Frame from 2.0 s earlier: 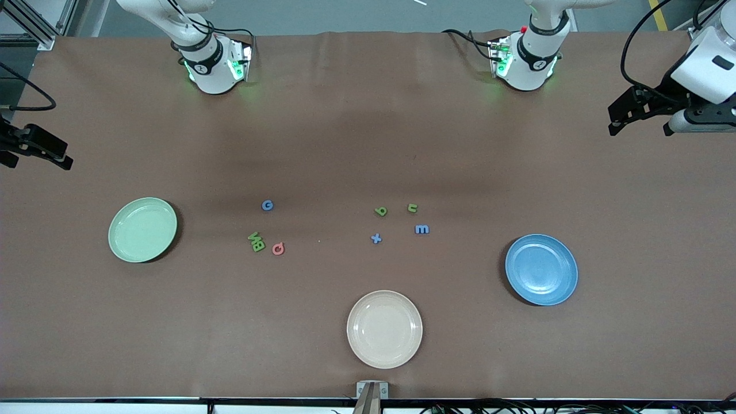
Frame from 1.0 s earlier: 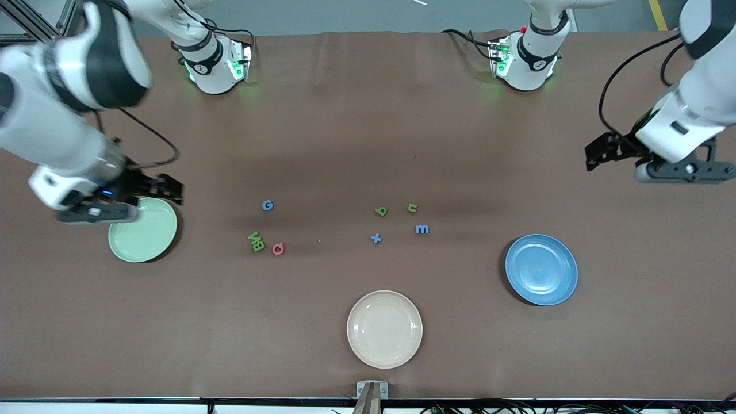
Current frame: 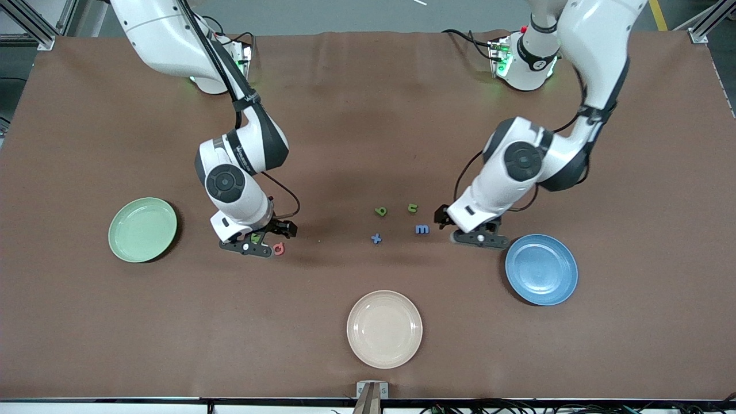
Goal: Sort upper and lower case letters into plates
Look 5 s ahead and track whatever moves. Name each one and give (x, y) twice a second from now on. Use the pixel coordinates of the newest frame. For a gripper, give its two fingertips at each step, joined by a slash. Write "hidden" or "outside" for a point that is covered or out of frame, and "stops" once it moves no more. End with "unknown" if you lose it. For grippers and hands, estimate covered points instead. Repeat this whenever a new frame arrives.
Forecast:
blue letter m: (422, 229) hidden hidden hidden hidden hidden hidden (543, 271) stops
robot's left gripper: (443, 227)/(475, 231) (414, 242)/(440, 242) (407, 238)/(431, 237) (412, 231)/(431, 231) (428, 240)/(441, 239) (513, 272)/(527, 271) (541, 271)/(555, 269) (512, 263)/(543, 258) (428, 230)/(458, 222) (398, 215)/(423, 202) (406, 214)/(422, 200)
robot's right gripper: (257, 229)/(288, 235) (265, 244)/(294, 253) (268, 248)/(294, 256) (268, 250)/(288, 257) (269, 252)/(286, 257) (269, 251)/(286, 257) (271, 249)/(285, 254) (272, 249)/(283, 252) (264, 245)/(275, 248) (166, 244)/(179, 244) (122, 244)/(134, 242)

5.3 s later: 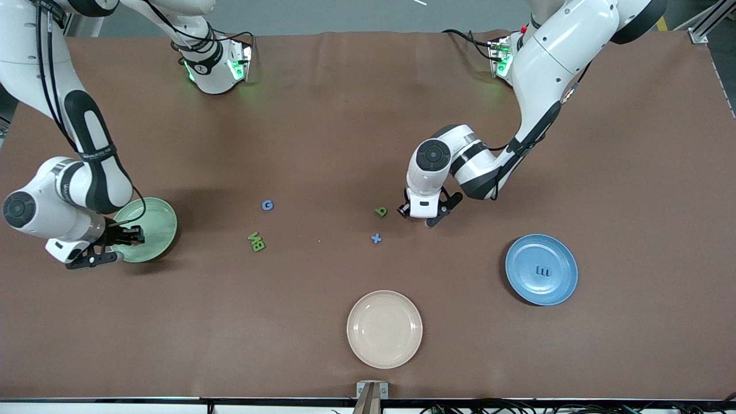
robot's left gripper: (407, 213)/(421, 201) (409, 212)/(419, 202) (410, 211)/(418, 203) (414, 219)/(421, 213) (479, 255)/(487, 250) (524, 274)/(533, 269) (537, 277)/(546, 273) (537, 278)/(547, 274) (524, 285)/(551, 272) (442, 256)/(470, 243) (368, 214)/(397, 207)
robot's right gripper: (130, 243)/(142, 241) (128, 245)/(155, 237) (178, 246)/(208, 232) (243, 248)/(271, 232) (247, 250)/(274, 236) (249, 254)/(271, 242) (250, 254)/(265, 247) (252, 254)/(262, 249) (224, 251)/(235, 245) (153, 242)/(163, 235) (131, 229)/(140, 223)

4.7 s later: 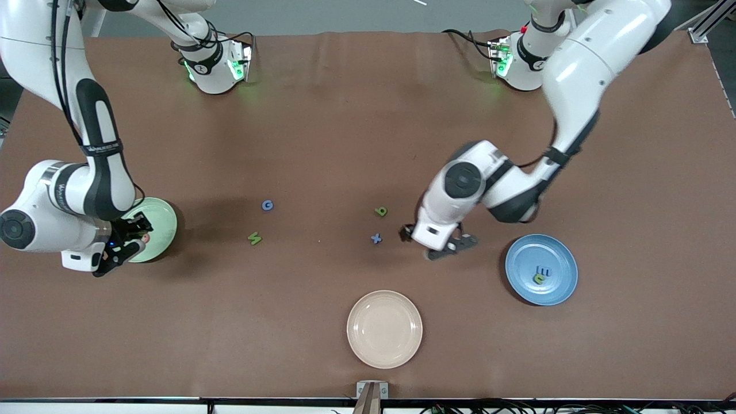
green letter p: (381, 210) hidden hidden hidden hidden hidden hidden hidden hidden (526, 267) (526, 267)
robot's left gripper: (408, 238)/(437, 228) (367, 213)/(393, 204) (373, 218)/(393, 205) (371, 218)/(386, 207) (376, 218)/(382, 213) (426, 255)/(434, 251) (496, 272)/(506, 271) (521, 272)/(531, 272) (511, 267)/(533, 268) (440, 255)/(472, 251) (387, 245)/(417, 236)
robot's right gripper: (140, 235)/(150, 228) (125, 228)/(134, 221) (130, 227)/(139, 221) (128, 229)/(140, 221) (143, 230)/(171, 214) (211, 232)/(239, 214) (231, 244)/(257, 227) (237, 249)/(260, 234) (240, 248)/(262, 234) (246, 246)/(259, 238) (247, 242)/(257, 236)

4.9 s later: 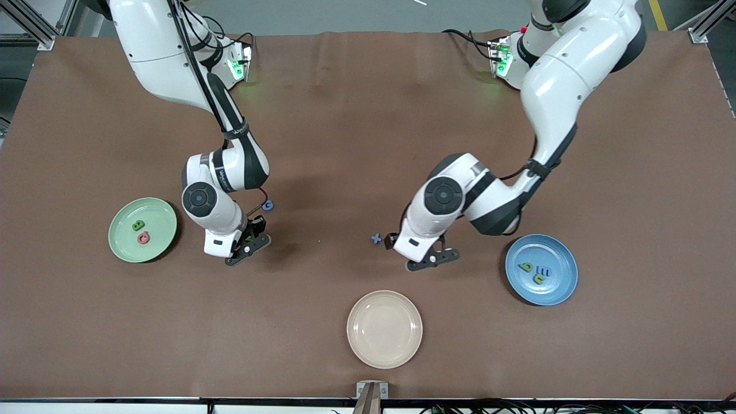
blue letter x: (376, 238) hidden hidden hidden hidden hidden hidden hidden hidden (544, 253) (544, 253)
robot's left gripper: (395, 246)/(426, 239) (363, 242)/(387, 230) (366, 242)/(388, 231) (371, 241)/(384, 234) (374, 242)/(382, 238) (436, 271)/(445, 267) (529, 258)/(538, 256) (544, 254)/(556, 252) (561, 254)/(595, 246) (629, 223)/(674, 212) (647, 190)/(696, 179)
robot's right gripper: (248, 244)/(257, 238) (204, 230)/(214, 224) (137, 236)/(146, 229) (152, 236)/(160, 229) (150, 238)/(161, 228) (165, 222)/(194, 212) (232, 212)/(262, 213) (245, 205)/(273, 207) (247, 205)/(271, 207) (258, 204)/(280, 206) (259, 205)/(279, 207)

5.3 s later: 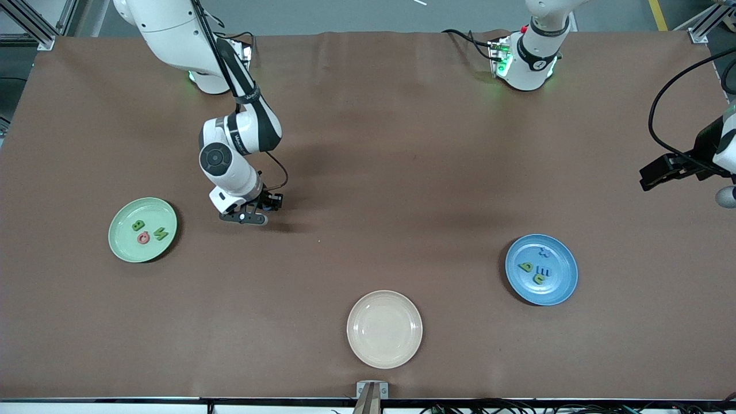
robot's left gripper: (644, 187)/(694, 177) (639, 162)/(690, 153) (634, 134)/(682, 127) (627, 131)/(676, 125) (618, 131)/(667, 125) (615, 132)/(664, 127) (611, 133)/(660, 129) (608, 140)/(656, 135) stops
robot's right gripper: (261, 206)/(277, 207) (264, 207)/(274, 208) (228, 205)/(239, 206) (164, 212)/(175, 211) (145, 217)/(156, 215) (143, 219)/(156, 217) (131, 215)/(161, 207) (114, 176)/(150, 169) (92, 165)/(135, 157) (71, 177)/(118, 171) (51, 178)/(100, 174)

